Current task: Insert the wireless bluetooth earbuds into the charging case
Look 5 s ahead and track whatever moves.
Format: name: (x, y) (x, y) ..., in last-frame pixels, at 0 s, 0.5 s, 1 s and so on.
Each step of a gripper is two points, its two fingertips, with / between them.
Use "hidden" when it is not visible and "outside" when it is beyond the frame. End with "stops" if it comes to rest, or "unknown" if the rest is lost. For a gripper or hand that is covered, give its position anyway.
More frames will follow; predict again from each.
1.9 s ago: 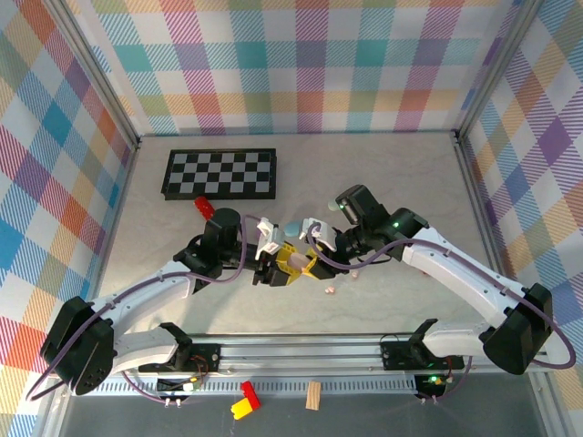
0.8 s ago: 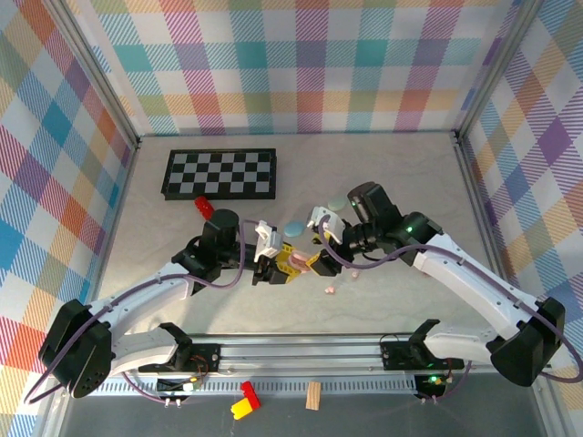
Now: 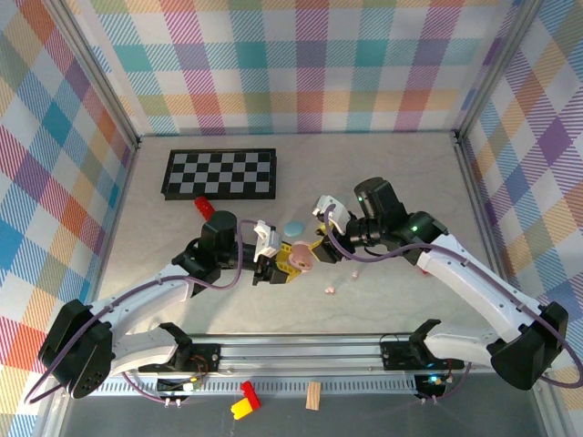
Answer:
pink charging case: (301, 257) (301, 250) (302, 243) (302, 240) (302, 241) (302, 242) (303, 242) (301, 239) (296, 233) (292, 229) (292, 230)
robot's left gripper: (301, 261)/(300, 272) (302, 259)/(301, 270) (303, 245)/(305, 268) (304, 238)/(308, 260) (305, 242)/(307, 260) (305, 247)/(306, 259) (305, 246)/(306, 258) (297, 237)/(299, 248) (295, 232)/(298, 243) stops
robot's right gripper: (311, 247)/(317, 233) (307, 249)/(309, 241) (311, 235)/(311, 235) (309, 233)/(309, 233) (308, 234)/(308, 234) (308, 235)/(308, 235) (306, 243)/(313, 227) (345, 228)/(361, 218) (352, 271)/(364, 276) (346, 271)/(357, 277) (340, 261)/(351, 267)

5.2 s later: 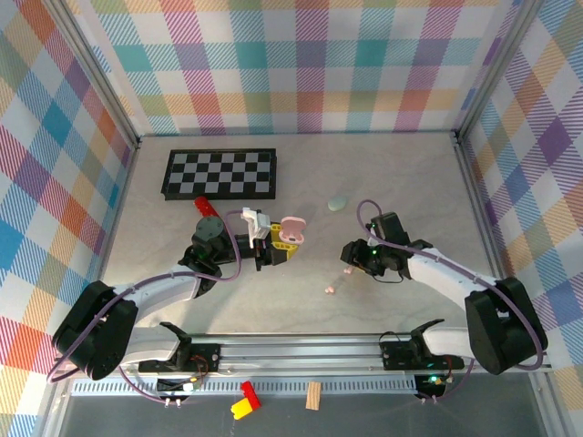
pink charging case: (291, 230) (291, 231) (291, 231) (292, 232) (293, 234) (293, 233) (289, 228) (283, 221) (279, 216) stops
pink earbud: (348, 270) (347, 270) (346, 270) (345, 270) hidden (325, 276) (341, 343) (343, 345) (343, 345) (345, 328) (348, 305)
robot's left gripper: (294, 234)/(296, 245) (294, 235)/(296, 245) (294, 235)/(296, 245) (294, 236)/(296, 247) (294, 239)/(296, 249) (295, 238)/(297, 248) (291, 231)/(295, 241) (282, 223)/(286, 232) (281, 221)/(285, 230) (280, 221)/(284, 230) (276, 219)/(280, 227)
robot's right gripper: (343, 258)/(353, 263) (344, 264)/(352, 270) (344, 266)/(349, 270) (342, 261)/(347, 263) (332, 239)/(337, 237) (311, 229)/(317, 225) (325, 236)/(336, 232) (339, 301)/(357, 298) (337, 339)/(351, 335) (342, 345)/(348, 343) (342, 302)/(347, 301)

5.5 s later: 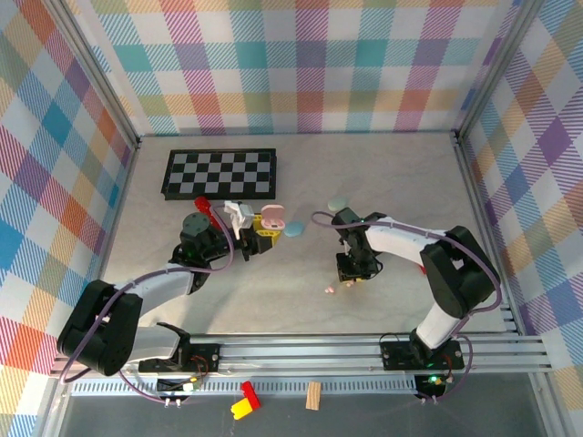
pink charging case: (272, 217) (272, 217) (273, 218) (273, 218) (274, 218) (274, 218) (274, 218) (274, 218) (274, 218) (279, 227) (283, 234)
pink earbud: (350, 283) (350, 283) (349, 282) (348, 282) (346, 282) (344, 282) (342, 281) (342, 281) (345, 277) (323, 251) (294, 240)
robot's left gripper: (274, 222)/(279, 231) (275, 223)/(279, 232) (275, 223)/(279, 232) (275, 223)/(279, 232) (276, 223)/(280, 232) (276, 223)/(280, 232) (276, 223)/(280, 232) (276, 223)/(280, 232) (276, 223)/(280, 232) (282, 232)/(285, 242) (286, 239)/(287, 249)
robot's right gripper: (346, 279)/(355, 279) (343, 272)/(356, 273) (345, 276)/(357, 278) (342, 279)/(352, 282) (341, 278)/(350, 281) (342, 278)/(347, 280) (339, 276)/(346, 278) (339, 278)/(344, 280) (344, 275)/(348, 277) (322, 245)/(327, 243) (295, 239)/(299, 236)

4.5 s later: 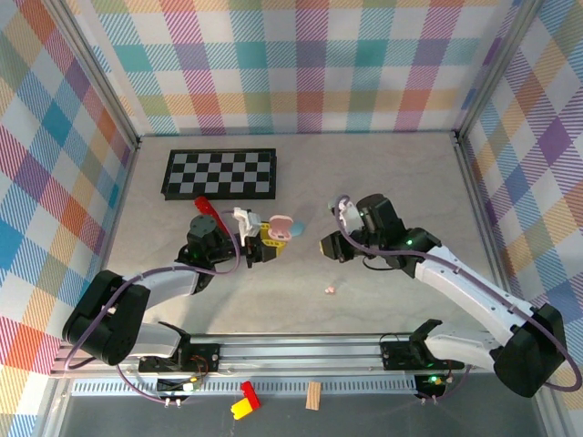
pink charging case: (280, 228) (283, 234) (283, 234) (282, 231) (282, 227) (280, 220) (279, 221) (278, 221) (264, 213) (251, 204) (244, 199)
pink earbud: (322, 249) (294, 240) (287, 239) (284, 238) (286, 233) (284, 226) (284, 226) (283, 227) (269, 218) (257, 208) (252, 202)
robot's left gripper: (283, 233)/(285, 243) (286, 239)/(287, 249) (286, 240)/(287, 250) (285, 238)/(287, 248) (284, 232)/(287, 242) (282, 224)/(285, 235) (281, 225)/(284, 235) (281, 225)/(284, 235) (270, 221)/(275, 230) (248, 203)/(254, 211) (248, 203)/(254, 210)
robot's right gripper: (321, 245)/(325, 243) (295, 239)/(298, 235) (288, 239)/(291, 235) (286, 239)/(290, 234) (298, 242)/(309, 231) (330, 276)/(344, 280) (324, 291)/(334, 297) (322, 282)/(332, 286) (319, 269)/(331, 271) (321, 288)/(331, 282) (322, 284)/(330, 279)

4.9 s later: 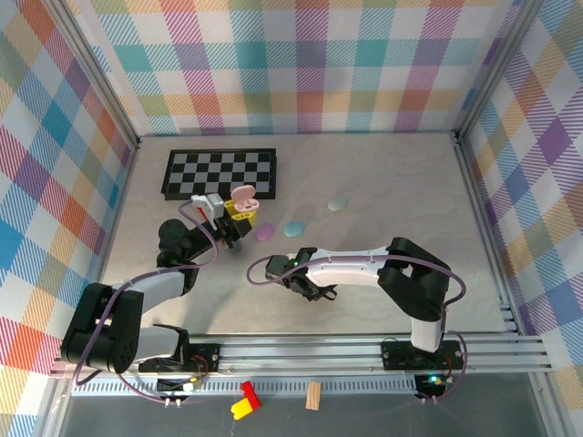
pink charging case: (244, 198) (245, 199) (247, 201) (269, 208) (286, 213) (291, 215) stops
pink earbud: (251, 202) (252, 203) (254, 205) (275, 212) (291, 218) hidden hidden hidden hidden (297, 219) hidden
robot's left gripper: (248, 203)/(254, 210) (249, 203)/(254, 211) (251, 205)/(257, 213) (273, 212)/(280, 222) (289, 217)/(295, 227) (294, 217)/(300, 227) (293, 215)/(300, 225) (293, 215)/(299, 225) (293, 216)/(300, 226) (293, 216)/(299, 226) (294, 209)/(300, 219)
robot's right gripper: (322, 284)/(329, 279) (326, 285)/(330, 282) (325, 276)/(331, 274) (312, 238)/(317, 237) (292, 214)/(295, 214) (286, 217)/(290, 217) (285, 215)/(289, 215) (285, 216)/(292, 217) (289, 200)/(296, 199) (285, 200)/(291, 199) (309, 200)/(318, 206)

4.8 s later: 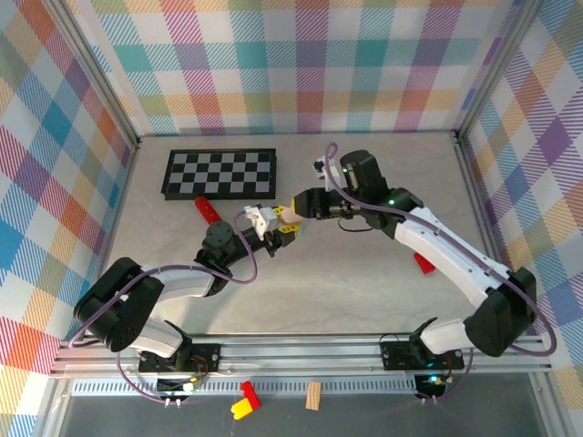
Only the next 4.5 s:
pink charging case: (291, 215) (294, 207) (301, 207) (309, 219) (318, 243) (319, 249) stops
robot's left gripper: (293, 213)/(300, 223) (296, 205)/(302, 215) (296, 202)/(303, 213) (286, 209)/(303, 239) (283, 237)/(296, 266) (250, 219)/(274, 239) (194, 218)/(227, 223) (189, 215)/(219, 215) stops
robot's right gripper: (293, 205)/(301, 204) (302, 205)/(308, 213) (297, 204)/(298, 207) (315, 210)/(317, 214) (322, 242)/(326, 246) (328, 230)/(349, 238) (381, 218)/(413, 218) (387, 215)/(417, 216) (386, 211)/(416, 211) (386, 211)/(416, 211)

